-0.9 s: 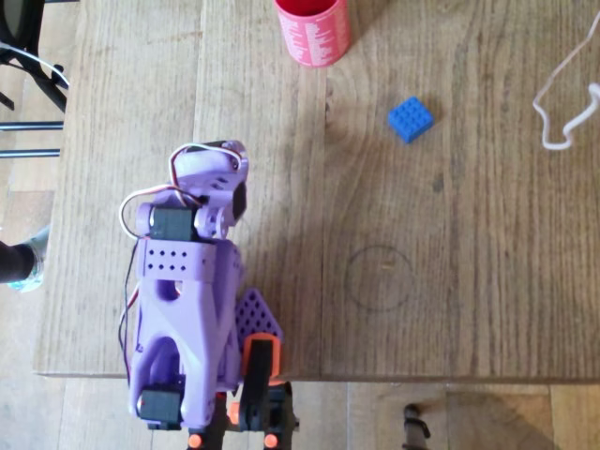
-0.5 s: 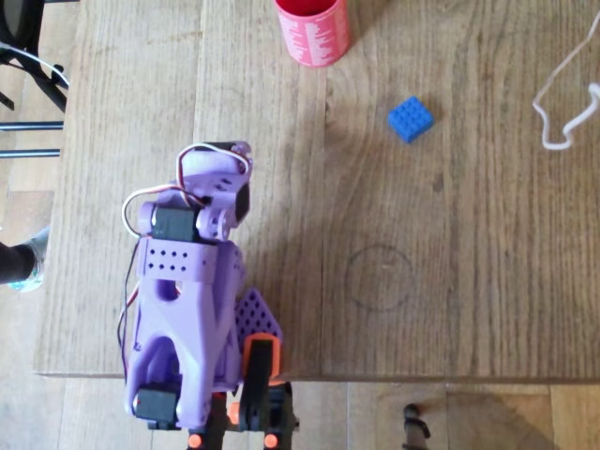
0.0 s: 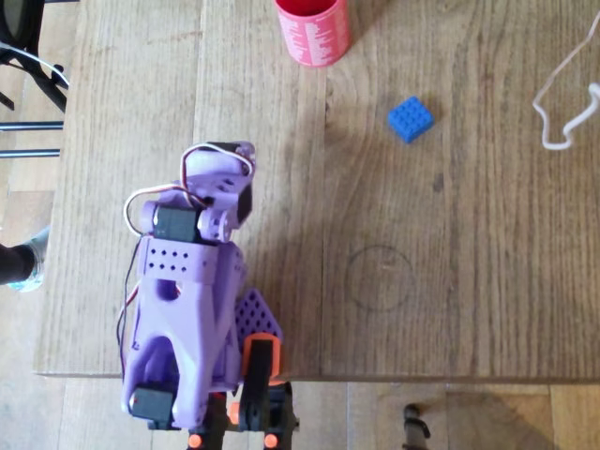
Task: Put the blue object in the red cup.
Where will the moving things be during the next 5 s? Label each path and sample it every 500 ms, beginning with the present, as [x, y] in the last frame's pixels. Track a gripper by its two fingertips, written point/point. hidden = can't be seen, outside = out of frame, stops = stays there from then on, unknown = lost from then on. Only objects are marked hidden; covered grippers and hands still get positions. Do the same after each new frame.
purple robot gripper: [236, 182]/[239, 172] [255, 182]/[260, 173] [324, 126]/[329, 118] [376, 105]/[385, 92] [383, 127]/[411, 86] [390, 133]/[439, 66] [398, 142]/[422, 105] outside outside outside outside

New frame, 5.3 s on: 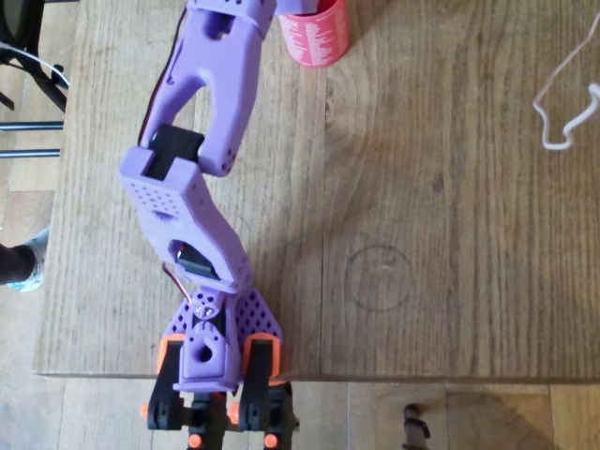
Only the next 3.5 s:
purple robot gripper: outside outside outside outside outside [157, 110]/[153, 103] [211, 187]/[212, 177] [221, 197]/[223, 188]

